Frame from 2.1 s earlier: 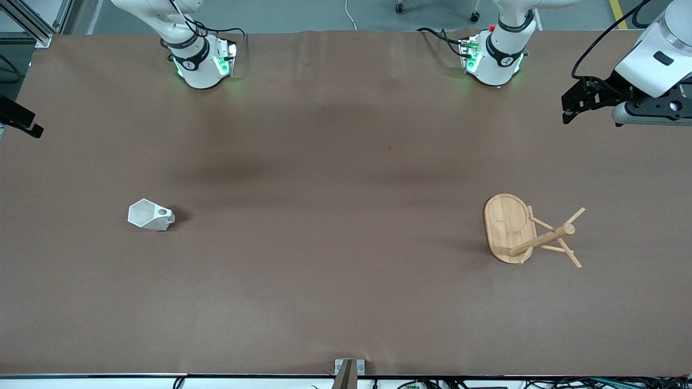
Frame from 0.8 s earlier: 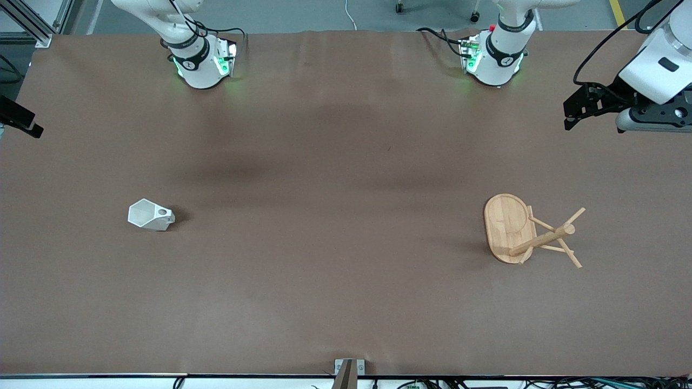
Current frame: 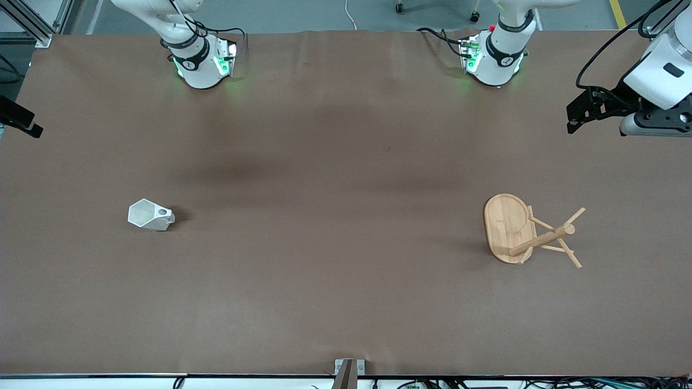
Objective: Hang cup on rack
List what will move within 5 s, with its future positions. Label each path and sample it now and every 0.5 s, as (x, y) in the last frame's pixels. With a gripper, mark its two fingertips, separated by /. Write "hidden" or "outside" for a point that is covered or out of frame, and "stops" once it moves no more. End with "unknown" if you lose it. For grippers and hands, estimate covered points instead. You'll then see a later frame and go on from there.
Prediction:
white faceted cup: (150, 215) (150, 215) (150, 215) (150, 215) (150, 215) (150, 215) (150, 215) (150, 215) (150, 215) (148, 217) (163, 203)
robot's left gripper: (568, 131)/(616, 134) (568, 132)/(616, 134) (568, 133)/(615, 135) (567, 134)/(614, 136) (566, 135)/(613, 137) (566, 135)/(613, 137) (566, 135)/(613, 137) (566, 135)/(613, 137) (566, 135)/(613, 137) (564, 131)/(611, 133) (528, 122)/(574, 130)
robot's right gripper: outside/(38, 133) outside/(38, 133) outside/(38, 133) outside/(38, 133) outside/(37, 133) (21, 147)/(61, 152) (83, 192)/(115, 195) (107, 208)/(137, 210) (124, 212)/(140, 212) (134, 216)/(136, 216) (141, 205)/(143, 205)

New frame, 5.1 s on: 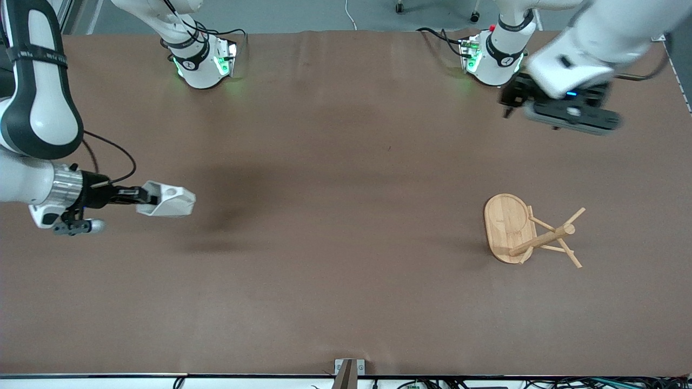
white faceted cup: (166, 200) (234, 168) (291, 139) (294, 125) (296, 118) (297, 116) (317, 131) (339, 148) (405, 170) (448, 186) (482, 198)
robot's left gripper: (504, 116)/(549, 126) (376, 80)/(410, 106) (317, 92)/(339, 123) (310, 98)/(326, 131) (303, 97)/(318, 129) (303, 103)/(314, 129) (302, 103)/(313, 129) (322, 121)/(336, 146) (403, 151)/(430, 170) (438, 166)/(466, 176) (477, 177)/(503, 190)
robot's right gripper: (155, 200)/(157, 200) (242, 173)/(244, 172) (283, 142)/(284, 141) (291, 128)/(291, 127) (297, 121)/(297, 120) (298, 119)/(298, 118) (288, 127)/(292, 119) (205, 161)/(224, 152) (89, 185)/(127, 182) (11, 135)/(55, 139) outside/(43, 124)

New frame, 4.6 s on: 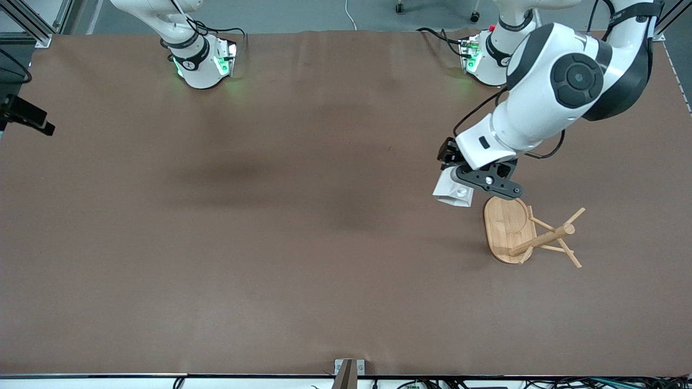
white faceted cup: (454, 188) (488, 200) (495, 206) (501, 211) (510, 215) (519, 218) (525, 222) (530, 225) (532, 229) (532, 233) (532, 234)
robot's left gripper: (443, 167)/(471, 177) (480, 180)/(506, 194) (485, 189)/(510, 203) (493, 191)/(517, 205) (499, 198)/(523, 211) (508, 200)/(533, 213) (517, 203)/(541, 216) (520, 206)/(545, 219) (521, 206)/(555, 220) (523, 176)/(561, 184) (555, 149)/(602, 153)

